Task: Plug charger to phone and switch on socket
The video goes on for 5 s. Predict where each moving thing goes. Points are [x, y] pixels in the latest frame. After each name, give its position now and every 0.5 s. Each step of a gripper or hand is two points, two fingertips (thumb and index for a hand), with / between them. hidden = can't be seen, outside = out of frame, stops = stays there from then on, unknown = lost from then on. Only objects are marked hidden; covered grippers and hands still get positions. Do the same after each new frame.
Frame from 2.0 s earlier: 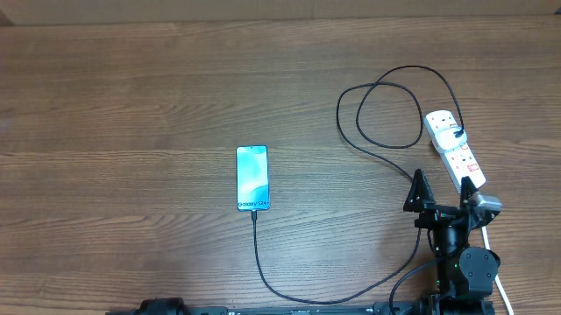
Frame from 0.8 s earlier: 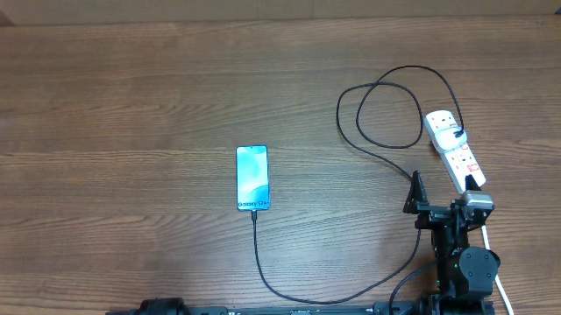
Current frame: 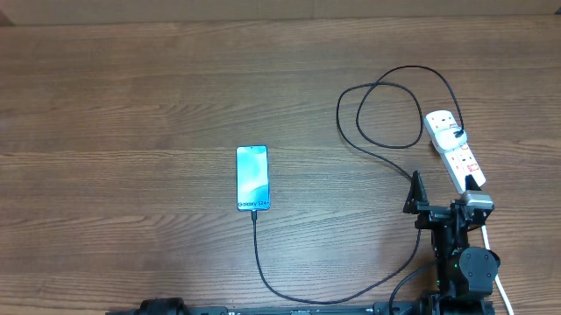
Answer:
left gripper: outside [103, 236]/[161, 217] [126, 196]/[180, 184] [134, 186]/[188, 179] stops

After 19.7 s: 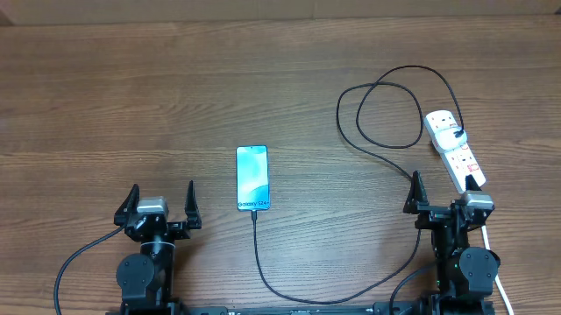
right gripper: [416, 171]/[469, 175] [416, 171]/[469, 175] [416, 171]/[469, 175] [416, 171]/[469, 175] [416, 171]/[469, 175] [416, 171]/[469, 175] [416, 171]/[469, 175] [416, 171]/[469, 175] [416, 171]/[469, 175] [416, 171]/[469, 175] [430, 169]/[483, 179]

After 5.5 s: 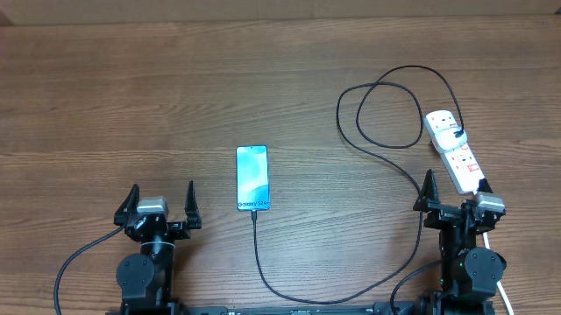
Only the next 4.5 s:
black charging cable: [379, 161] [379, 161] [379, 161] [379, 161] [379, 161] [380, 160] [381, 159] [386, 156] [397, 148] [399, 147]
human hand: outside outside outside [236, 278]/[247, 268] [250, 235]/[257, 236] [263, 235]/[269, 233] [276, 247]/[282, 237] [309, 232]/[319, 217] [374, 179]/[392, 159] outside

